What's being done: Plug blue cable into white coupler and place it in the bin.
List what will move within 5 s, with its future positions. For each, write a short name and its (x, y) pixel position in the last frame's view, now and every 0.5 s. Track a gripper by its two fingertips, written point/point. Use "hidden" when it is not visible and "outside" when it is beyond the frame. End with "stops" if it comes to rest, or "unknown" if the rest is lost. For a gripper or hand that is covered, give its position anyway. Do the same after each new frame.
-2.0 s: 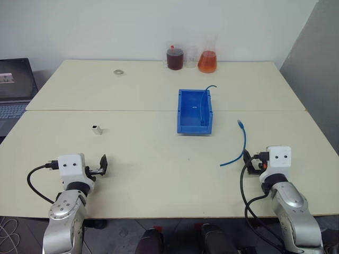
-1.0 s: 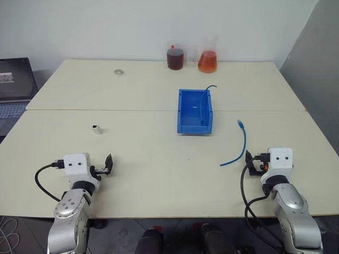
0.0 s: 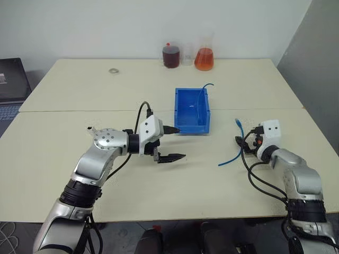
blue network cable: (240, 145) (240, 145) (244, 147) (216, 157) (189, 162) (182, 164) (184, 166) (184, 166) (184, 166) (184, 166) (188, 158)
white coupler: (93, 131) (93, 131) (95, 129) (95, 129) (95, 129) (95, 129) (95, 129) (95, 129) (95, 129) (97, 128) (99, 127)
left gripper: (180, 131)/(186, 155) (181, 136)/(187, 160) (179, 136)/(186, 160) (154, 152)/(166, 175) (128, 170)/(145, 189) (117, 175)/(140, 186) (122, 174)/(144, 186) (134, 160)/(146, 179) (145, 157)/(149, 178) (151, 157)/(153, 175) (157, 153)/(158, 162)
right gripper: (235, 137)/(257, 131) (235, 135)/(250, 131) (239, 134)/(243, 132) (204, 149)/(206, 146) (170, 159)/(171, 156) (165, 161)/(165, 158) (164, 170)/(166, 153) (185, 176)/(185, 154) (193, 179)/(194, 155) (194, 177)/(197, 154) (192, 174)/(197, 152)

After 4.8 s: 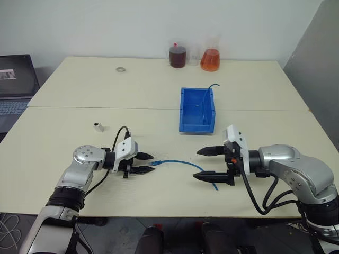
blue network cable: (184, 166) (194, 147) (218, 99) (237, 71) (244, 69) (246, 68) (247, 67) (246, 68) (243, 69) stops
left gripper: (154, 157)/(156, 169) (160, 147)/(161, 152) (174, 116)/(176, 119) (184, 99)/(186, 101) (187, 102)/(189, 104) (188, 106)/(190, 108) (189, 109)/(190, 110) (162, 117)/(169, 120) (117, 129)/(134, 135) (70, 140)/(96, 143) (82, 129)/(104, 135)
right gripper: (192, 175)/(197, 153) (193, 172)/(198, 150) (189, 145)/(197, 129) (194, 110)/(198, 103) (194, 100)/(196, 97) (190, 102)/(192, 100) (189, 103)/(191, 101) stops

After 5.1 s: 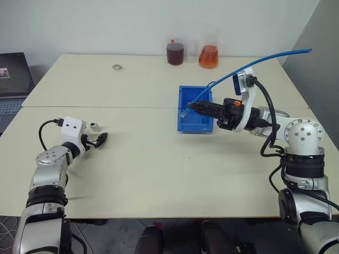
blue network cable: (241, 70) (241, 69) (242, 69) (242, 71) (221, 118) (205, 151) (204, 155) (203, 160) (202, 165) (201, 166) (201, 150)
white coupler: (96, 127) (96, 127) (103, 128) (144, 140) (172, 166) (174, 170) stops
left gripper: (87, 126)/(107, 133) (92, 127)/(105, 131) (99, 128)/(110, 131) (142, 138)/(148, 144) (172, 163)/(175, 173) (174, 166)/(177, 175) (174, 167)/(177, 176) (175, 168)/(177, 177) (175, 169)/(177, 178) (174, 170)/(177, 178) (165, 155)/(166, 174)
right gripper: (188, 105)/(190, 103) (189, 105)/(191, 102) (190, 105)/(191, 102) (191, 108)/(192, 105) (182, 146)/(183, 142) (167, 163)/(168, 158) (171, 165)/(172, 160) (174, 166)/(174, 162) (173, 168)/(174, 164) (172, 169)/(172, 165) (174, 162)/(175, 159)

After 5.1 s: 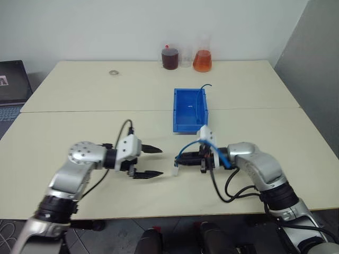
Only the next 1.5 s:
blue network cable: (201, 146) (207, 65) (196, 87) (166, 115)
white coupler: (175, 170) (185, 105) (194, 119) (194, 122)
left gripper: (163, 151)/(164, 173) (152, 124)/(168, 142) (149, 131)/(167, 147) (149, 130)/(168, 146)
right gripper: (175, 161)/(176, 157) (187, 94)/(188, 91) (187, 103)/(188, 99) (192, 91)/(193, 87)

